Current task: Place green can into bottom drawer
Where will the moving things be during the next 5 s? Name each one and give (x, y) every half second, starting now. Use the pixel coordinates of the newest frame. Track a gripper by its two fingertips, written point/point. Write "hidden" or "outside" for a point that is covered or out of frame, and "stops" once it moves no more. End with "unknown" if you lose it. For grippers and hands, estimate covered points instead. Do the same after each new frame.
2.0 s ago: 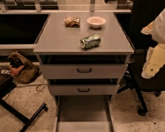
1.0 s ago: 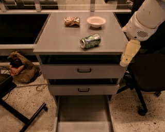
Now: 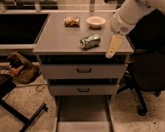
green can: (90, 42) (90, 42) (90, 42) (90, 42) (90, 42) (90, 42) (90, 42) (90, 40) (90, 40) (91, 43) (91, 50)
robot gripper: (109, 57)/(108, 23) (103, 56)/(101, 24) (97, 54)/(94, 26) (93, 53)/(89, 27) (92, 52)/(89, 27) (91, 51)/(88, 26) (89, 49)/(87, 28) (88, 46)/(86, 33) (87, 46)/(87, 33) (87, 49)/(87, 36) (86, 57)/(87, 41)

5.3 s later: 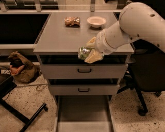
green can: (91, 54) (91, 59) (90, 72) (89, 86) (89, 90) (83, 105) (80, 110) (80, 111) (79, 112) (78, 115) (77, 116)
robot gripper: (86, 62)/(87, 45) (86, 66)/(87, 50) (86, 80)/(87, 64) (85, 94)/(87, 77) (85, 98)/(87, 82) (79, 112)/(82, 98) (76, 117)/(79, 103) (76, 117)/(79, 104) (75, 118)/(78, 106) (74, 120)/(77, 109) (74, 121)/(77, 111)

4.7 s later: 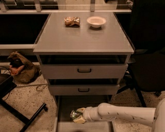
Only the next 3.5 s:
green can: (78, 116) (77, 117) (77, 117) (77, 118) (78, 121) stops
robot gripper: (74, 121)/(77, 110) (74, 121)/(77, 111) (74, 122)/(77, 112) (74, 123)/(77, 114) (74, 125)/(78, 116) stops

